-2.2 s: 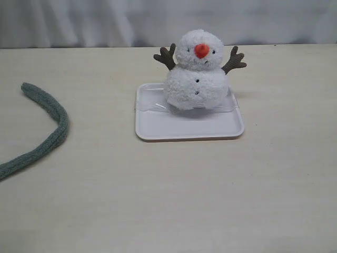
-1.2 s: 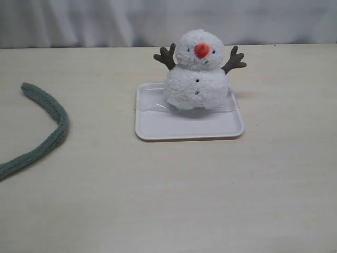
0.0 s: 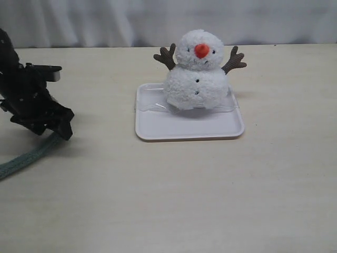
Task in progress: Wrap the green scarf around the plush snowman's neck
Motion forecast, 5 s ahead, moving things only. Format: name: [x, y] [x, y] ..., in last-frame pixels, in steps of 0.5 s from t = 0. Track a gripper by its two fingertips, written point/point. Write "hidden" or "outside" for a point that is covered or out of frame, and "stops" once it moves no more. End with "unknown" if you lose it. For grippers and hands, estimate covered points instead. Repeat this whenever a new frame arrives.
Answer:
green scarf: [44, 134] [44, 134] [106, 75] [179, 48] [205, 56] [213, 57] [204, 61] [203, 63] [199, 68] [195, 74] [195, 74]
robot's left gripper: [44, 133]/[69, 138] [63, 136]/[71, 140] [114, 42]/[115, 42] outside [282, 40]/[282, 41] [226, 17]/[226, 18] [199, 28]/[199, 31] [201, 12]/[197, 40] [191, 14]/[194, 46] [121, 0]/[139, 21] outside

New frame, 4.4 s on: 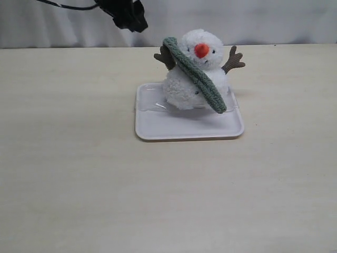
green scarf: [195, 74] [195, 74] [195, 74] [195, 74] [195, 74] [195, 74] [197, 74] [199, 63] [204, 22] [210, 23] [211, 37]
robot's left gripper: [131, 5]/[145, 30] outside outside outside outside outside outside outside outside outside outside
robot's right gripper: outside outside outside outside outside [148, 44]/[169, 26] [169, 66]/[184, 49] [181, 50]/[182, 48] outside outside outside

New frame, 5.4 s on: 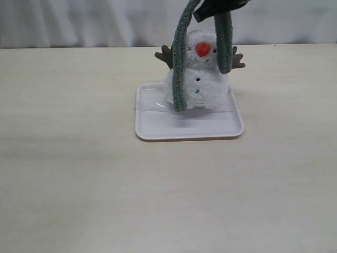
green scarf: [199, 43] [200, 54] [191, 64] [190, 64] [198, 60] [198, 60] [198, 60] [198, 61] [199, 62] [197, 67] [197, 67]
plush snowman: [198, 72] [198, 72] [191, 74] [191, 74] [196, 72] [196, 72] [196, 72] [197, 72] [197, 73] [197, 77] [197, 77]
robot's left gripper: outside outside outside outside outside [170, 16]/[170, 17] [184, 35]/[184, 35] [172, 27]/[172, 27] [183, 31]/[184, 31] [171, 36]/[171, 36] [195, 21]/[195, 21]
robot's right gripper: [209, 2]/[211, 0] [221, 34]/[223, 33] [203, 51]/[212, 47] [212, 31]/[235, 18] outside [200, 25]/[201, 25] [200, 25]/[202, 25] [194, 32]/[195, 31] [195, 44]/[196, 43] [193, 53]/[194, 53] [195, 54]/[196, 53]

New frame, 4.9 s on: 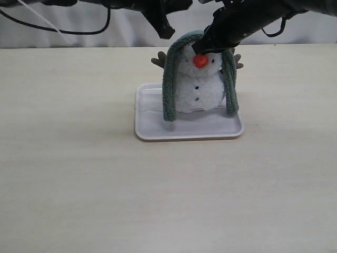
robot's left gripper: [193, 7]/[193, 7] [182, 51]/[182, 51] [188, 49]/[188, 49] [188, 46]/[188, 46] [174, 50]/[174, 50] [187, 44]/[187, 44] [179, 54]/[179, 54] [177, 48]/[177, 48] [158, 17]/[159, 17] [160, 21]/[160, 21] [162, 25]/[162, 25]
robot's right gripper: [195, 54]/[196, 53] [193, 56]/[194, 56] [189, 62]/[190, 61] [196, 61]/[197, 60] [196, 61]/[197, 60] [196, 61]/[197, 61] [196, 62]/[197, 61] [196, 63]/[197, 62] [194, 59]/[209, 45] [218, 21]/[230, 10] [205, 35]/[215, 25]

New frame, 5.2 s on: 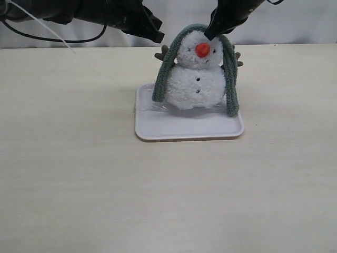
green scarf: [199, 61] [199, 64] [198, 68] [197, 67] [196, 60] [194, 62] [191, 67] [192, 71] [190, 67] stops
plush snowman: [198, 72] [197, 76] [196, 80] [196, 79] [196, 73] [196, 72] [196, 74] [197, 76] [196, 71] stops
robot's left gripper: [162, 25]/[162, 25] [162, 25]/[162, 25] [162, 24]/[162, 24] [163, 23]/[163, 23] [164, 23]/[164, 23] [164, 23]/[164, 23] [164, 22]/[164, 22] [164, 21]/[164, 21] [164, 21]/[164, 21] [163, 21]/[163, 22] [161, 41]/[161, 41]
robot's right gripper: [206, 37]/[210, 33] [204, 17]/[205, 16] [202, 49]/[204, 48] [210, 21]/[226, 12] [217, 58]/[233, 51] [219, 86]/[230, 81] [210, 93]/[211, 93] [211, 107]/[212, 107] [215, 85]/[232, 75] [228, 8]/[238, 4] [201, 15]/[203, 15]

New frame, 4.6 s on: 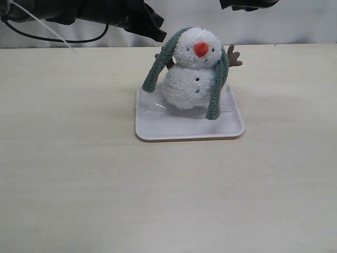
green scarf: [190, 67] [189, 67] [189, 67] [191, 69] [195, 72] [195, 71] [196, 70] [200, 84] [204, 88] [208, 92] [211, 99]
plush snowman: [196, 71] [196, 71] [195, 71] [195, 72] [195, 74] [196, 73] [197, 72] [199, 85] [201, 89] [203, 92] [205, 95]
white tray: [189, 113] [189, 113] [189, 113] [189, 113] [189, 113] [189, 113] [189, 113] [192, 118] stops
robot's left gripper: [163, 22]/[163, 22] [160, 44]/[160, 44] [158, 44]/[164, 51] [169, 57]/[169, 58] [166, 86]/[166, 86] [163, 73]/[172, 82] [156, 64]/[165, 76] [149, 68]/[157, 80] [158, 53]/[168, 63] [192, 56]/[195, 70] [184, 74]/[184, 74]
robot's right gripper: [229, 8]/[233, 7] [200, 23]/[201, 22] [190, 38]/[192, 37] [191, 38]/[193, 38] [192, 47]/[193, 46] [197, 26]/[198, 26] [203, 32]/[205, 31] [196, 49]/[197, 48] [209, 64]/[211, 63] [208, 61]/[209, 60] [209, 60]/[210, 59]

